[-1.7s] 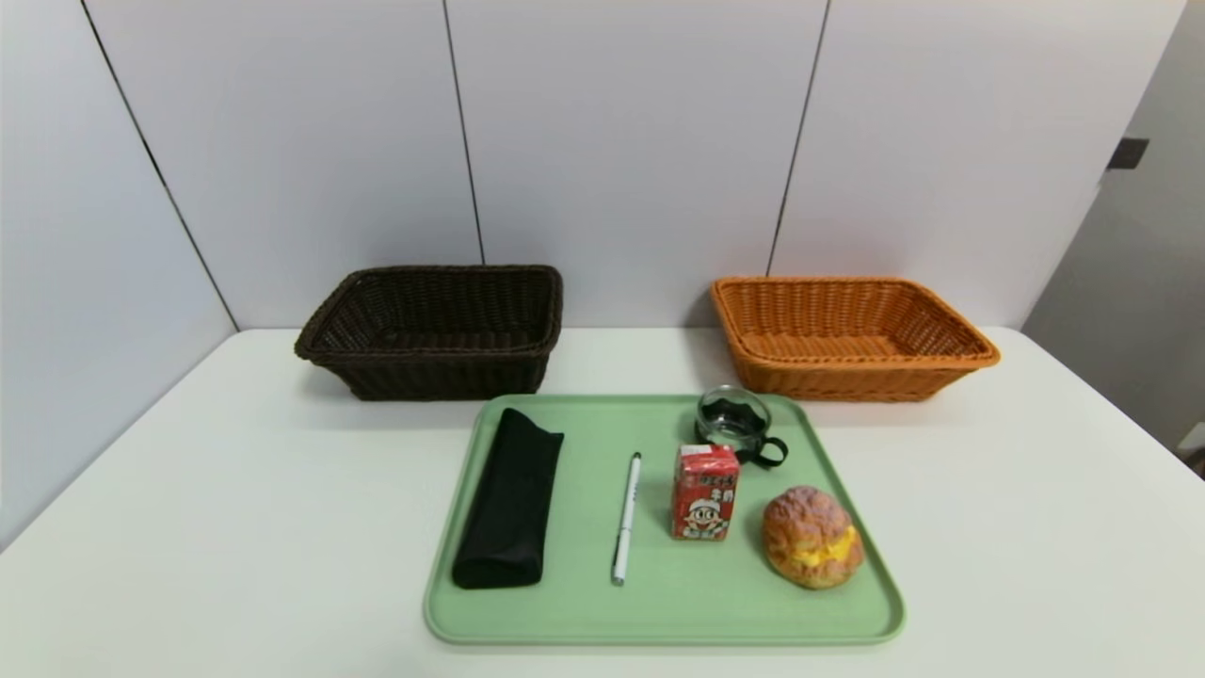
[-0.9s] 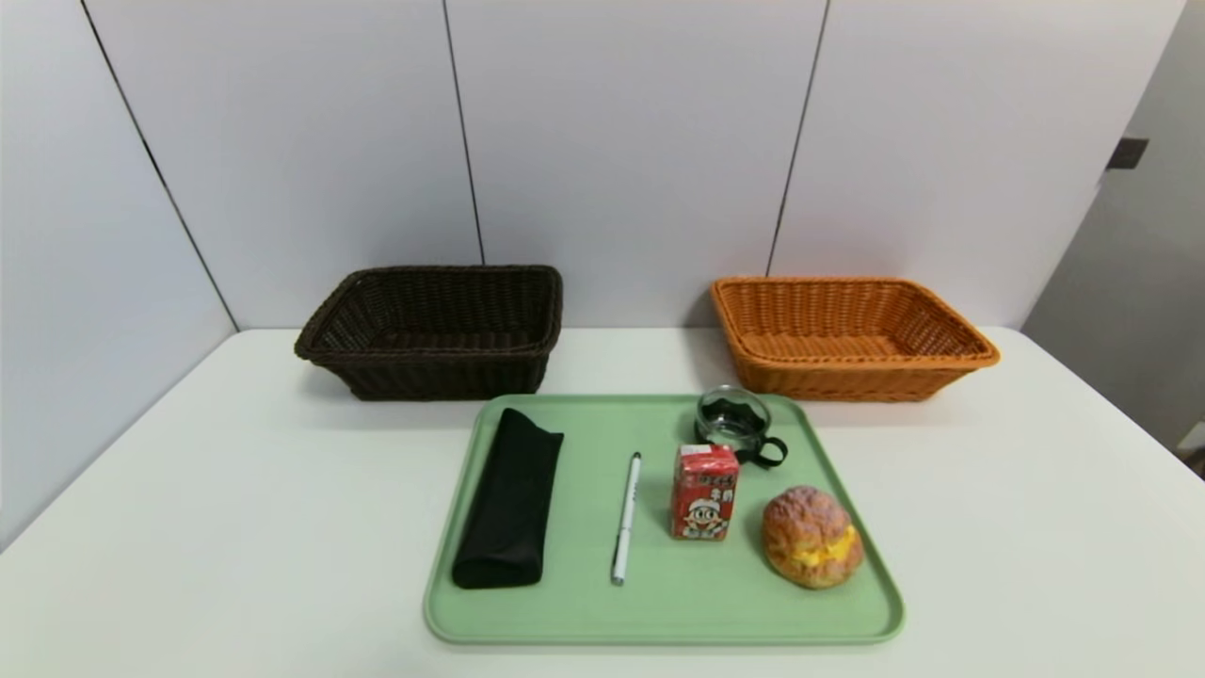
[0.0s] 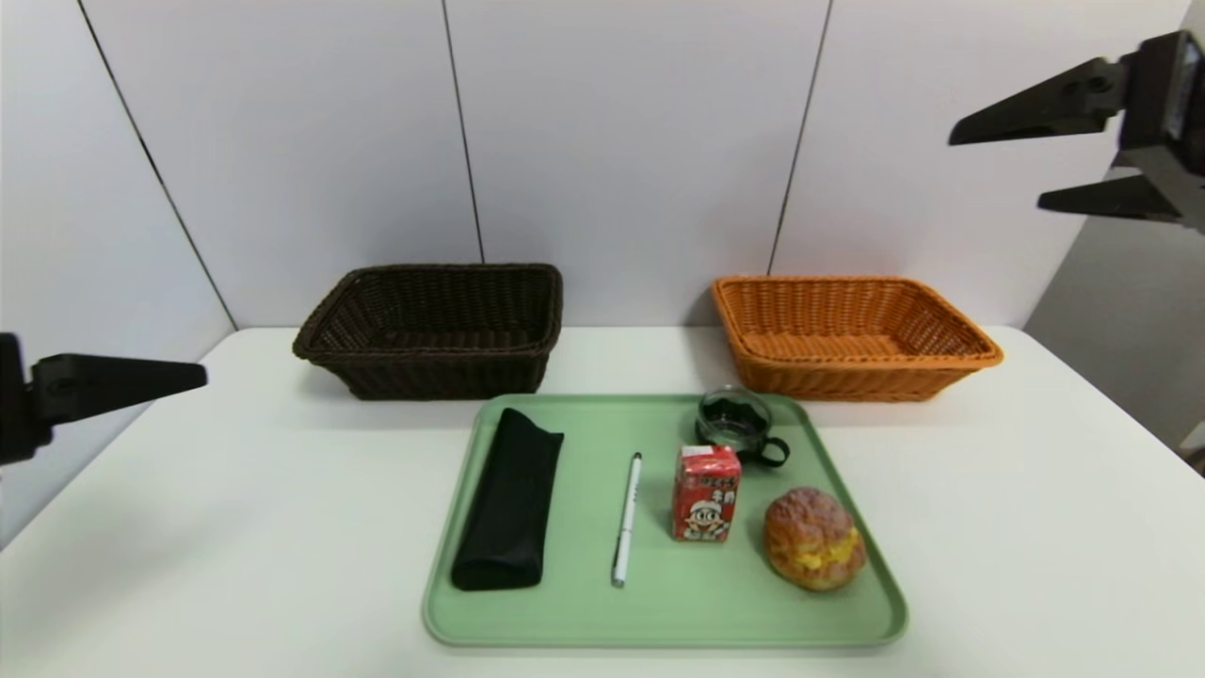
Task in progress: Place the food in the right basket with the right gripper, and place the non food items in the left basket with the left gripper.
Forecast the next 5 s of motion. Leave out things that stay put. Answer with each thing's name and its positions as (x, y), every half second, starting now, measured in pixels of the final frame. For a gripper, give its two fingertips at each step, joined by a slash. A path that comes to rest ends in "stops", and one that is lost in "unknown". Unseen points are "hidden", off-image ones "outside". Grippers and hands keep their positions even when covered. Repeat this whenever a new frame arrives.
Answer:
round bread bun: (813, 539) (813, 539) (813, 539) (813, 539) (813, 539) (813, 539) (813, 539) (812, 539) (817, 523) (846, 464) (875, 405)
robot's left gripper: (76, 401)/(191, 378) (260, 375)/(357, 345) (319, 406)/(413, 383) (329, 416)/(423, 390) (322, 413)/(416, 386) (315, 418)/(410, 390) (314, 418)/(409, 391) (313, 418)/(408, 391) (311, 419)/(406, 392) (306, 412)/(402, 382) (308, 406)/(402, 364)
robot's right gripper: (972, 139)/(1055, 196) (825, 333)/(935, 381) (805, 436)/(926, 469) (790, 471)/(913, 505) (782, 481)/(906, 531) (769, 506)/(892, 560) (757, 522)/(875, 573) (751, 526)/(867, 575) (771, 537)/(844, 567) (790, 542)/(845, 564) (842, 487)/(905, 515)

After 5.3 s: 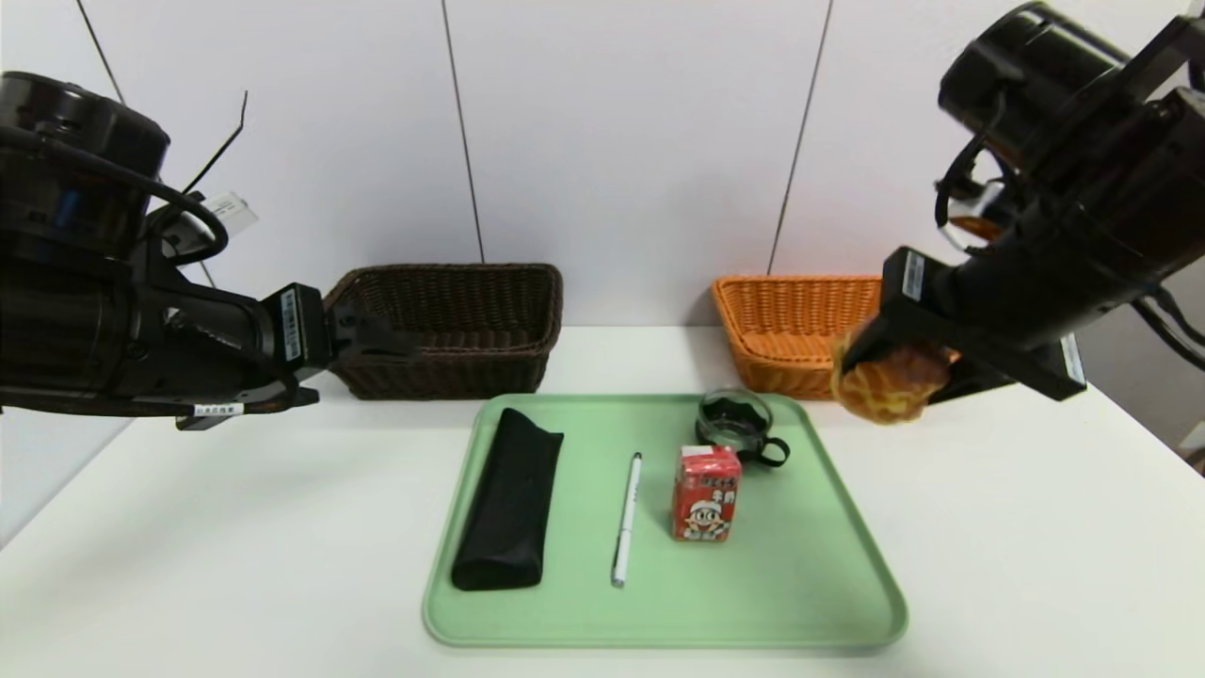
round bread bun: (891, 373) (889, 285) (858, 269) (814, 288) (796, 320) (781, 331) stops
robot's left gripper: (314, 397)/(406, 352) (344, 355)/(425, 297) (354, 359)/(434, 303) (361, 367)/(441, 313) (364, 373)/(444, 319) (365, 376)/(445, 323) (365, 375)/(445, 322) (365, 379)/(445, 326) (361, 392)/(444, 339) (362, 404)/(448, 352) (348, 410)/(435, 356)
robot's right gripper: (858, 386)/(913, 413) (875, 287)/(918, 307) (837, 234)/(868, 253) (799, 282)/(825, 301) (788, 315)/(813, 334) (778, 309)/(821, 341) (781, 288)/(834, 327) (767, 256)/(830, 303) (736, 193)/(803, 274) (774, 233)/(856, 311) (798, 257)/(887, 332)

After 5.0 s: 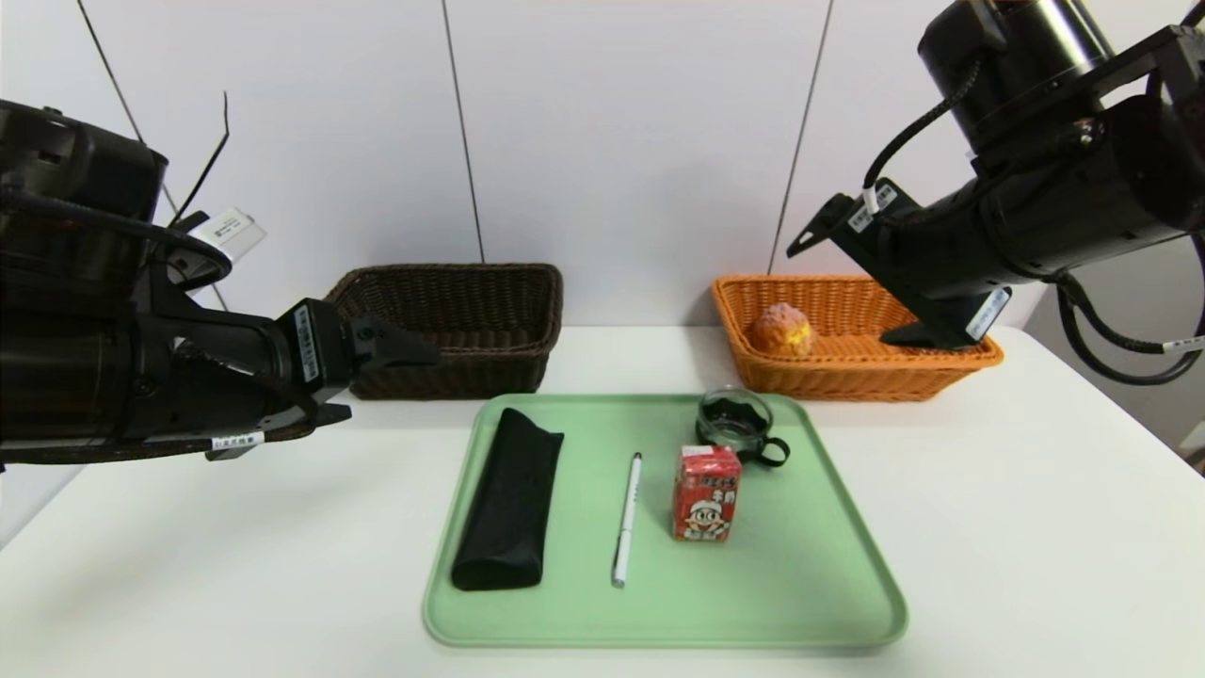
red milk carton: (704, 493) (704, 493) (704, 493) (704, 493) (704, 493) (704, 493) (704, 493) (704, 492) (705, 488) (706, 484) (725, 452)
robot's left gripper: (348, 410)/(435, 356) (339, 430)/(427, 377) (340, 434)/(428, 381) (340, 439)/(430, 388) stops
robot's right gripper: (798, 257)/(887, 332) (768, 327)/(864, 420) (778, 346)/(871, 435) (733, 337)/(810, 456) (711, 368)/(782, 488) (702, 370)/(757, 484) (700, 409)/(753, 517) (687, 436)/(741, 541) (676, 439)/(724, 533) (693, 477)/(706, 502) (712, 452)/(724, 472)

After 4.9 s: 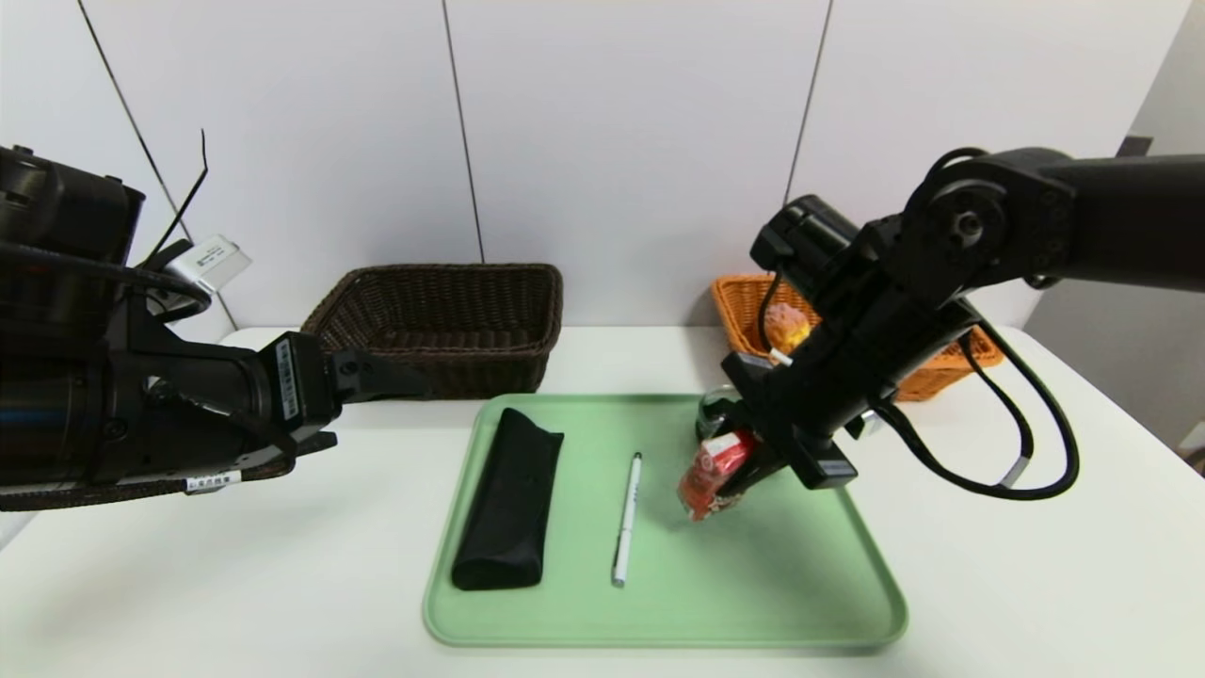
red milk carton: (717, 473) (781, 318) (894, 147) (921, 216) (898, 262) (872, 306) (845, 350) (830, 352) stops
robot's left gripper: (332, 439)/(421, 386) (333, 442)/(422, 391) (334, 443)/(424, 392) (335, 443)/(424, 393) (333, 448)/(423, 398) (333, 447)/(423, 397) (334, 448)/(424, 398) (336, 431)/(424, 380) (336, 414)/(424, 370) (335, 400)/(425, 367) (338, 397)/(438, 368)
robot's right gripper: (711, 464)/(722, 484) (774, 301)/(785, 325) (892, 137)/(893, 163) (918, 210)/(920, 229) (889, 282)/(892, 298) (895, 311)/(897, 325) (894, 300)/(901, 342) (913, 233)/(920, 304) (949, 77)/(958, 198) (966, 56)/(1022, 153) (900, 191)/(984, 213)

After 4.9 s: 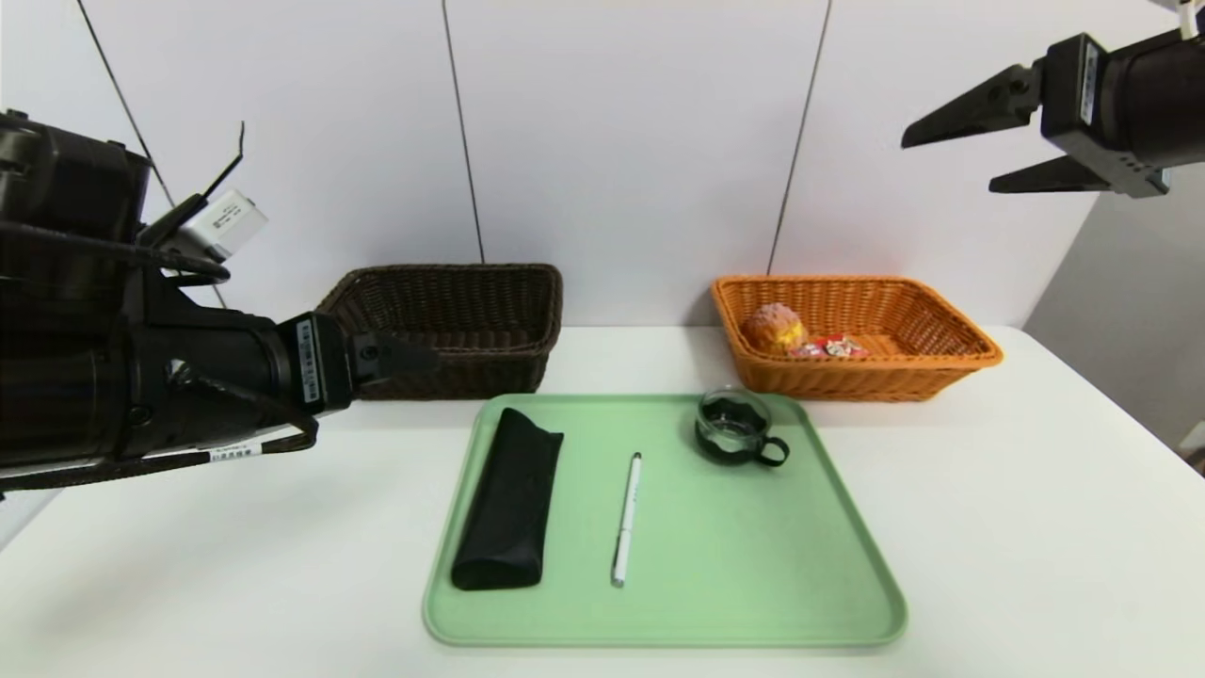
robot's left gripper: (336, 393)/(433, 361) (365, 410)/(470, 384) (413, 437)/(527, 413) (479, 453)/(590, 442) (495, 473)/(601, 479) (484, 472)/(590, 483) (469, 471)/(571, 486) (459, 475)/(557, 494) (470, 477)/(565, 495) (485, 480)/(577, 497) (487, 487)/(579, 501)
robot's right gripper: (912, 151)/(995, 189) (869, 281)/(952, 284) (851, 356)/(951, 363) (904, 367)/(1008, 384) (940, 318)/(1037, 349) (942, 337)/(1038, 369) (944, 334)/(1039, 366) (942, 346)/(1038, 377) (940, 343)/(1036, 374) (936, 346)/(1031, 376) (929, 337)/(1023, 366)

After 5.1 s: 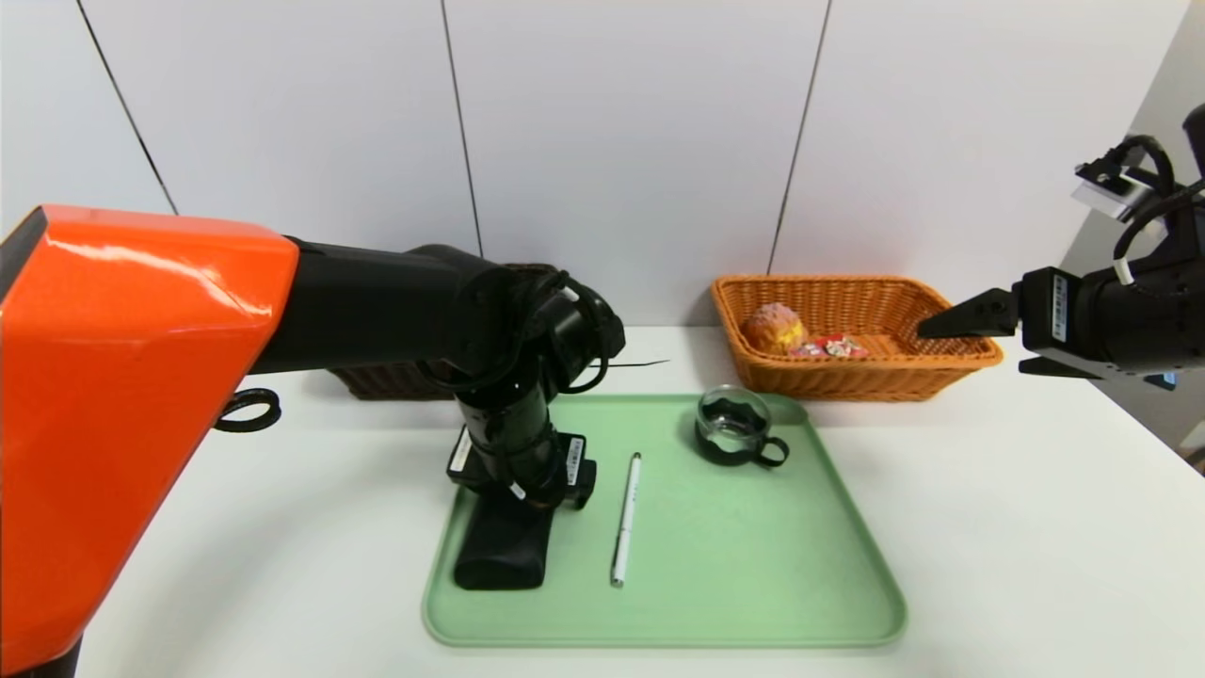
black glasses case: (512, 501) (512, 501) (514, 495) (542, 452) (554, 369) (460, 280) (427, 278) (419, 310) (439, 333) (444, 339) hidden
robot's left gripper: (483, 487)/(575, 500) (479, 488)/(572, 501) (506, 487)/(548, 492) (569, 448)/(600, 446) (556, 354)/(584, 345) (432, 248)/(451, 232) (425, 282)/(435, 264) (415, 314)/(431, 282) (406, 305)/(439, 252) (484, 296)/(569, 275) (579, 423)/(686, 436)
robot's right gripper: (927, 337)/(1021, 366) (927, 336)/(1021, 365) (930, 334)/(1024, 364) (931, 334)/(1025, 365) (935, 345)/(1030, 376) (936, 350)/(1031, 382) (935, 361)/(1032, 393) (936, 372)/(1033, 403) (937, 376)/(1035, 410) (943, 382)/(1042, 420) (952, 407)/(1053, 446)

